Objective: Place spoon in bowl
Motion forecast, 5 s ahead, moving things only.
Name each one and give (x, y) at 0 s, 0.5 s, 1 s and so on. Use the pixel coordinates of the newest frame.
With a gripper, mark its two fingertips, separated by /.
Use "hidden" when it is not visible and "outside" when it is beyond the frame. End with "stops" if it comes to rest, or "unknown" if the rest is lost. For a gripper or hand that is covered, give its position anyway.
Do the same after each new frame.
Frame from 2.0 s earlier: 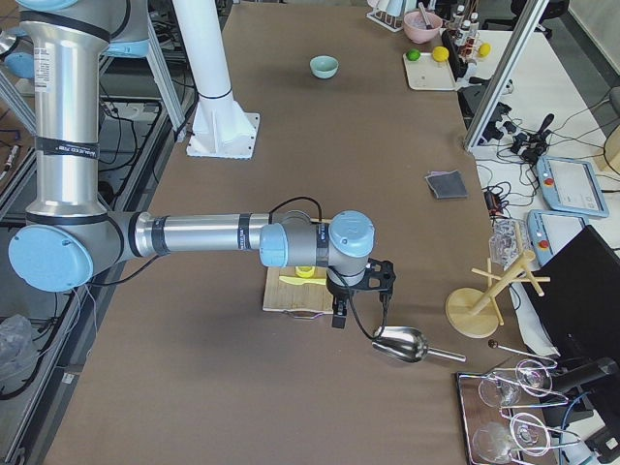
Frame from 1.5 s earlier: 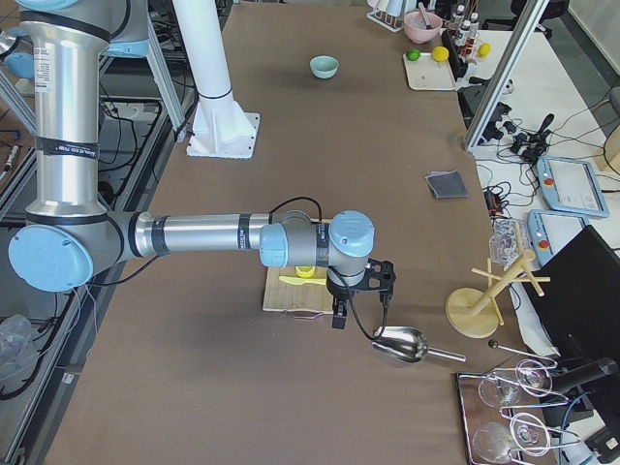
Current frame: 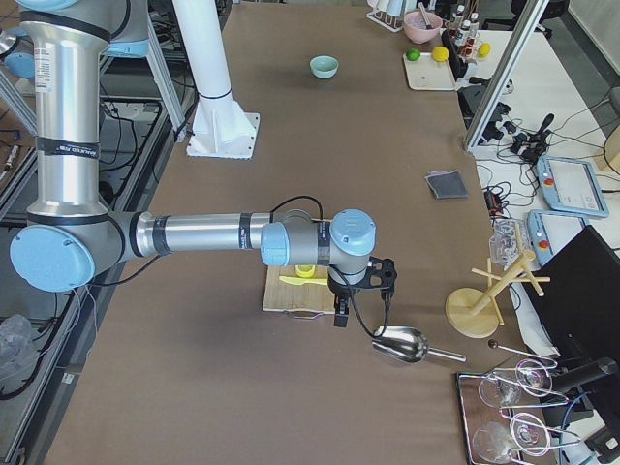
light green bowl: (324, 67) (324, 67) (324, 67) (324, 67) (324, 67) (324, 67) (324, 67) (324, 67) (325, 67) (331, 69) (337, 81)
robot's left gripper: outside outside outside (352, 1)/(350, 5) (347, 23)/(345, 26) (339, 46)/(337, 51) (328, 58)/(325, 63) (321, 61)/(318, 67) (319, 66)/(318, 67) (323, 68)/(323, 68) (338, 74)/(338, 75)
robot's right gripper: (342, 287)/(340, 320) (343, 286)/(340, 319) (345, 285)/(342, 318) (345, 284)/(343, 317) (345, 281)/(343, 313) (345, 277)/(343, 310) (347, 276)/(345, 308) (347, 276)/(345, 308) (347, 273)/(346, 305) (356, 244)/(354, 273) (351, 223)/(349, 249)

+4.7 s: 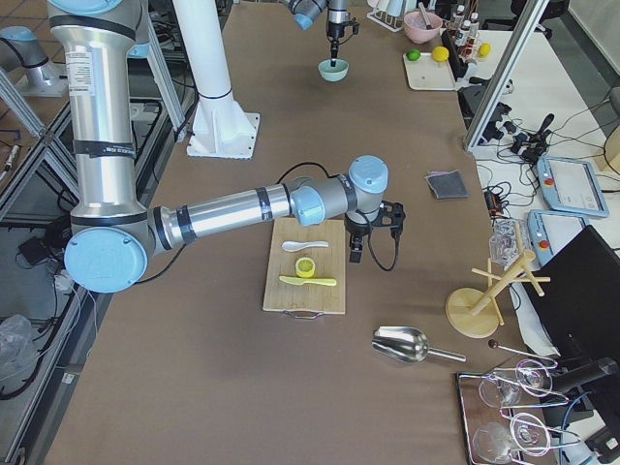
light green bowl: (333, 70) (340, 90) (346, 109) (345, 117) (344, 124) stops
robot's left gripper: (328, 70)/(328, 70) (342, 81)/(342, 82) (339, 106)/(339, 106) (337, 119)/(337, 119) (336, 124)/(336, 125) (337, 116)/(339, 124) (343, 111)/(345, 120) stops
robot's right gripper: (355, 231)/(353, 259) (345, 222)/(343, 246) (335, 218)/(335, 242) (333, 213)/(334, 237) (330, 207)/(330, 230) (327, 212)/(327, 235) (324, 223)/(324, 245) (320, 228)/(321, 250) (315, 233)/(316, 250) (313, 238)/(314, 253) (313, 243)/(314, 251)

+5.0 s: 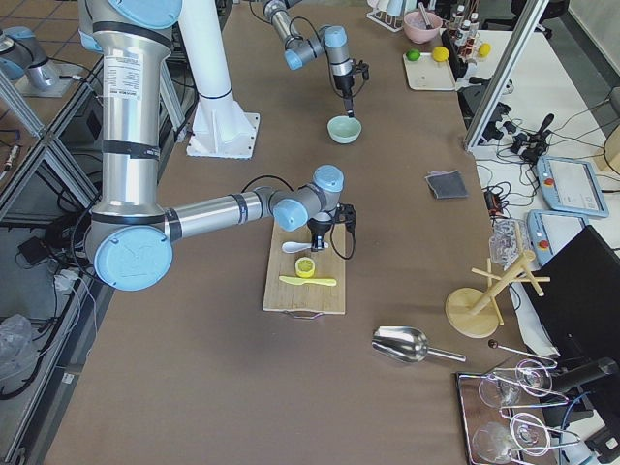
white spoon: (303, 246) (308, 234) (325, 199) (344, 162) (350, 146) (357, 130) (357, 123) (353, 123) (349, 123) (351, 127) (353, 129)
robot's left gripper: (347, 109)/(348, 120) (347, 109)/(348, 119) (357, 97)/(358, 107) (368, 73)/(366, 85) (368, 58)/(366, 71) (369, 54)/(368, 67) (369, 54)/(368, 67) (369, 54)/(368, 67) (367, 54)/(366, 67) (366, 53)/(365, 66) (368, 41)/(366, 52)
robot's right gripper: (313, 243)/(314, 251) (317, 234)/(318, 239) (337, 204)/(337, 208) (353, 163)/(354, 167) (364, 130)/(364, 134) (369, 123)/(370, 126) (364, 120)/(365, 123) (357, 120)/(358, 123) (357, 122)/(357, 125) (358, 117)/(358, 125) (360, 114)/(362, 131)

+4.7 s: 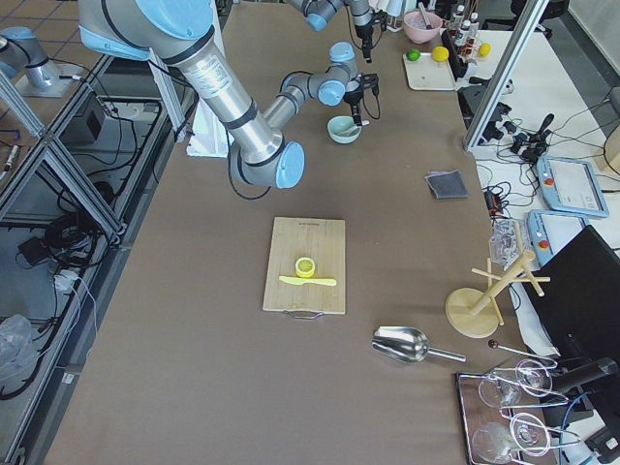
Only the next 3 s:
robot's left gripper: (366, 52)/(365, 64) (368, 26)/(366, 37) outside/(361, 8) outside outside stops
robot's right gripper: (359, 111)/(361, 125) (355, 128)/(358, 146) (349, 176)/(353, 196) (359, 230)/(367, 255) (347, 278)/(352, 309) (340, 295)/(340, 329) (339, 297)/(339, 331)

